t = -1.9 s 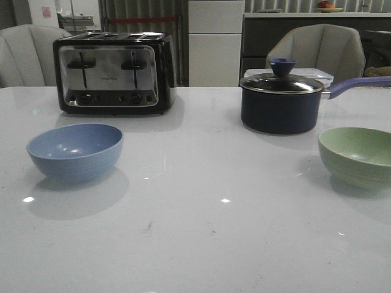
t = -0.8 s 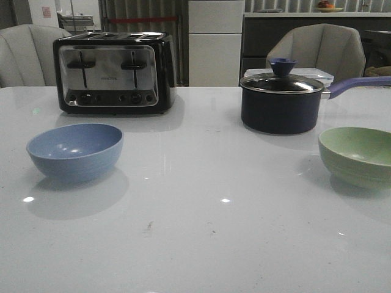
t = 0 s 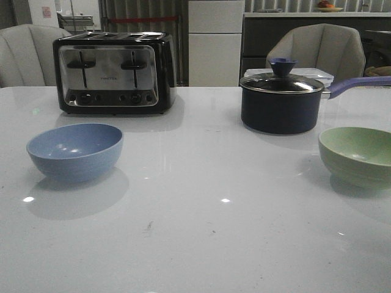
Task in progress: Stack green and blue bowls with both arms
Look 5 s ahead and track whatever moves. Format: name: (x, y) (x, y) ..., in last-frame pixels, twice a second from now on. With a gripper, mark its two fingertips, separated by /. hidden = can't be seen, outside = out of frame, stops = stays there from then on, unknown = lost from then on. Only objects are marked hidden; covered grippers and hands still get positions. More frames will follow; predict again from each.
green bowl: (365, 158) (365, 158) (365, 158) (365, 158) (358, 148) (347, 130) (320, 116) (225, 162) (198, 189) stops
robot's right gripper: outside outside outside outside (387, 158)/outside outside (347, 115)/(360, 116) (234, 167)/(246, 167) (224, 188)/(246, 187) (216, 130)/(242, 126) (308, 125)/(334, 115)

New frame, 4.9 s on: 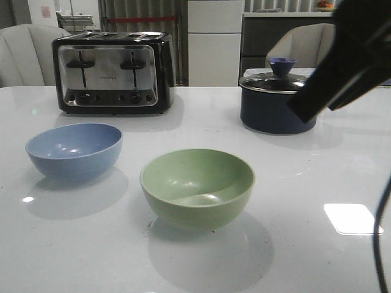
blue bowl: (75, 153) (75, 153) (75, 153) (75, 153) (71, 152) (78, 109) (125, 107) (191, 145) (202, 156) (199, 162) (197, 168)
robot's left gripper: outside outside outside (13, 151)/(48, 152) (36, 162)/(48, 162) (35, 122)/(43, 122) (129, 68)/(137, 68) (175, 135)/(183, 136) (172, 148)/(179, 151) (172, 144)/(179, 147) (163, 149)/(183, 157)
robot's right gripper: (293, 118)/(319, 109) (341, 141)/(367, 129) stops

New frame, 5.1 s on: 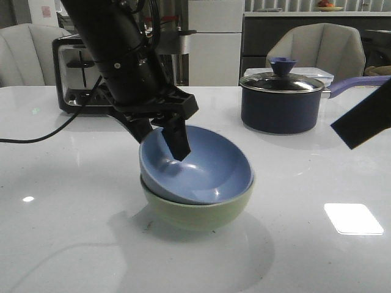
robot's left gripper: (159, 151)/(183, 160) (138, 50)/(167, 53) outside/(17, 67) outside outside outside outside outside outside outside outside
robot's right gripper: (341, 141)/(367, 129) (341, 141)/(367, 129) (343, 144)/(369, 131) outside outside outside stops

